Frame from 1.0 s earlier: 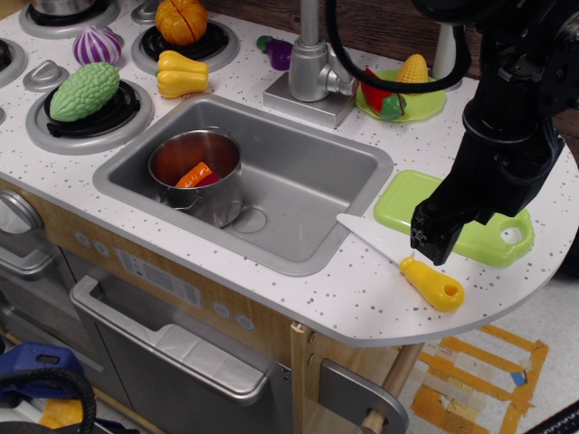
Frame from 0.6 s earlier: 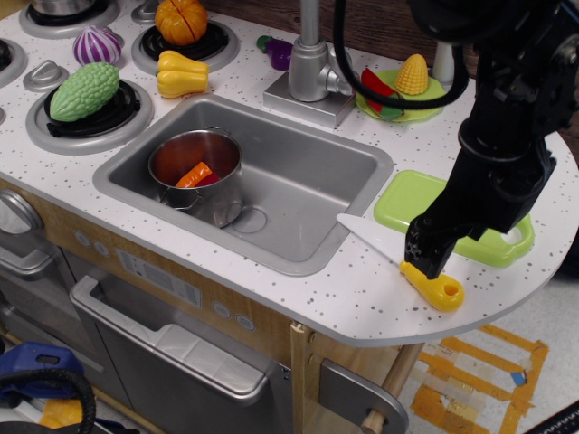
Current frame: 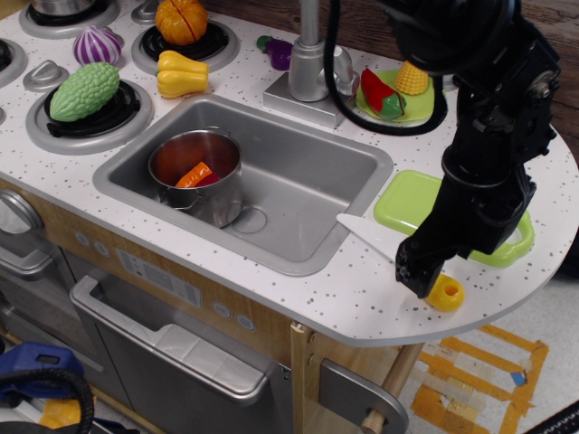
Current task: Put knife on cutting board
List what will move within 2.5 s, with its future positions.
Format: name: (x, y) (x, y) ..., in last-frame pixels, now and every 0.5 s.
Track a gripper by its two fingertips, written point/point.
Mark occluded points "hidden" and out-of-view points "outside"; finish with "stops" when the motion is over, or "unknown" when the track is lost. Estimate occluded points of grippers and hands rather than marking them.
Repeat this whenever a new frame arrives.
toy knife with yellow handle and white blade: (404, 261) (404, 261) (404, 261) (409, 227) (419, 199) (436, 180)
black robot gripper: (415, 292)/(454, 253) (405, 305)/(440, 268) (409, 299)/(432, 274) (417, 263)/(440, 239) (429, 234)/(451, 211) (446, 217)/(467, 193)

